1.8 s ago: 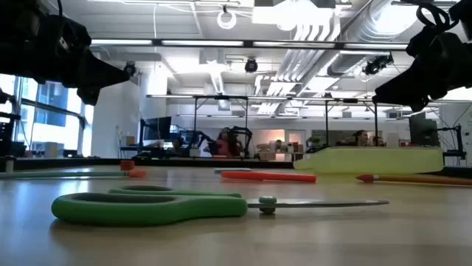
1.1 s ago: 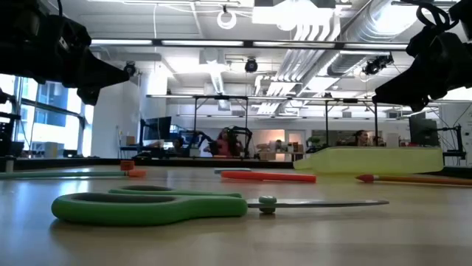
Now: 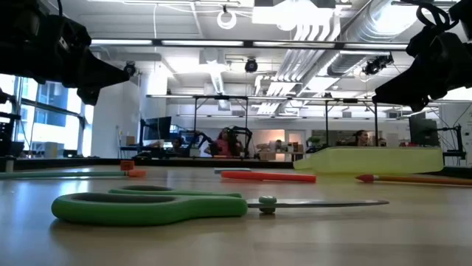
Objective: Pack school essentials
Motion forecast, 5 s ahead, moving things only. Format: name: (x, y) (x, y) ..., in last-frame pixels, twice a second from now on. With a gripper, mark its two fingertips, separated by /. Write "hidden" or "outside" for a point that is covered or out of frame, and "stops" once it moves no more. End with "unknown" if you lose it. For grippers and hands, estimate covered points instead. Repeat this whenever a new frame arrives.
robot's right gripper: (375, 95)/(373, 101) (375, 95)/(373, 101) (375, 95)/(373, 101) (375, 95)/(373, 101) (375, 95)/(373, 101) (375, 95)/(373, 101) (375, 95)/(373, 101) (371, 80)/(369, 88) (367, 70)/(366, 79) (362, 58)/(362, 66) (350, 81)/(351, 90)

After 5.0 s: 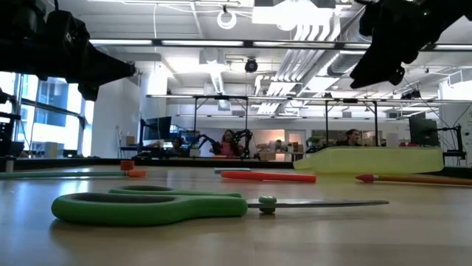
orange pencil with red eraser cap: (419, 180) (419, 180) (419, 180) (419, 180) (419, 180) (419, 180) (403, 165) (372, 114) (367, 101) (369, 119) (367, 133)
robot's right gripper: (350, 81)/(351, 90) (355, 112)/(358, 122) (366, 141)/(366, 143) (371, 173)/(369, 170) (368, 183)/(367, 179) (371, 185)/(370, 185) (350, 159)/(350, 159) (322, 85)/(322, 85) (331, 88)/(330, 88) (333, 109)/(332, 109) (334, 133)/(333, 133)

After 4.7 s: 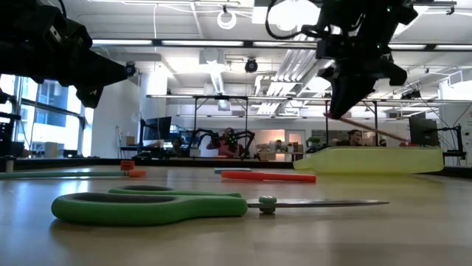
orange pencil with red eraser cap: (367, 128) (368, 136) (370, 144) hidden hidden hidden hidden hidden hidden hidden hidden
robot's left gripper: (126, 77)/(124, 72) (127, 77)/(125, 72) (126, 77)/(125, 72) (126, 77)/(124, 72) (127, 78)/(124, 72) (130, 76)/(123, 63) (132, 28)/(125, 12) (151, 65)/(149, 54) (156, 103)/(154, 98) (146, 144)/(145, 144) (141, 167)/(139, 170)
robot's right gripper: (333, 120)/(333, 120) (336, 136)/(336, 135) (338, 136)/(334, 134) (338, 136)/(333, 133) (322, 114)/(320, 113) (322, 93)/(323, 96) (328, 91)/(329, 93) (318, 88)/(322, 89) stops

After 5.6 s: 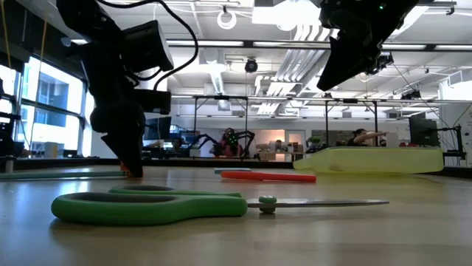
green pencil with orange eraser cap: (70, 174) (70, 174) (92, 157) (128, 128) (164, 100) (196, 60) (204, 45) (205, 40) (205, 40) (208, 46) (218, 63)
robot's left gripper: (139, 174)/(138, 177) (133, 182)/(132, 184) (133, 182)/(133, 182) (169, 139)/(169, 139) (219, 53)/(218, 52) outside outside outside outside outside (233, 12)/(234, 1)
robot's right gripper: (318, 88)/(321, 89) (318, 88)/(321, 89) (318, 87)/(321, 89) (300, 70)/(302, 73) (297, 39)/(296, 45) (276, 2)/(274, 11) outside/(237, 4) (212, 5)/(215, 15) (206, 12)/(207, 16) (207, 20)/(207, 21) (211, 49)/(212, 49)

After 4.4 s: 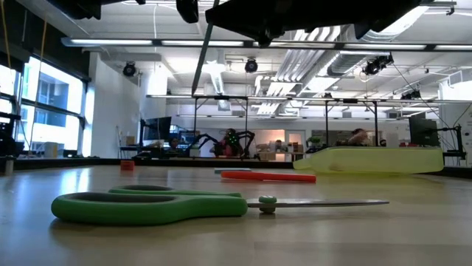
green pencil with orange eraser cap: (206, 42) (216, 59) (227, 76) (250, 87) (291, 87) (328, 90) (348, 107) (368, 123) (366, 131) (365, 131) hidden
robot's left gripper: outside (234, 5)/outside (227, 31)/(226, 22) (214, 51)/(212, 42) (214, 51)/(211, 42) (212, 53)/(209, 44) (212, 54)/(209, 45) (211, 55)/(208, 46) stops
robot's right gripper: (207, 16)/(207, 17) (210, 44)/(211, 44) (218, 69)/(218, 70) (243, 79)/(244, 79) (288, 70)/(288, 70) (327, 94)/(327, 93) (347, 110)/(347, 110) (366, 127)/(366, 127) (364, 135)/(363, 134) (364, 135)/(361, 132) (361, 134)/(359, 130)

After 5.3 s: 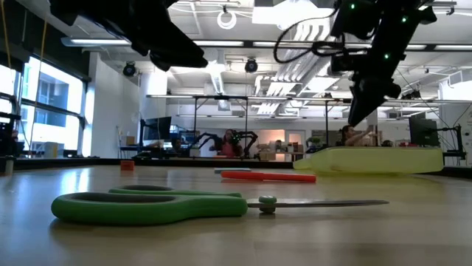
red pen: (268, 177) (268, 177) (268, 177) (268, 177) (268, 177) (271, 176) (276, 176) (291, 169) (320, 155) (349, 141) (366, 133)
robot's left gripper: (206, 65)/(203, 57) (192, 87)/(190, 83) (160, 97)/(159, 95) (149, 105)/(147, 104) stops
robot's right gripper: (350, 125)/(349, 122) (299, 79)/(299, 82) (290, 100)/(290, 102) (273, 141)/(272, 140) (264, 157)/(263, 155) (264, 182)/(263, 178) (268, 183)/(267, 182) (277, 149)/(277, 149) (301, 79)/(301, 78) (347, 106)/(347, 105) (365, 144)/(365, 144)

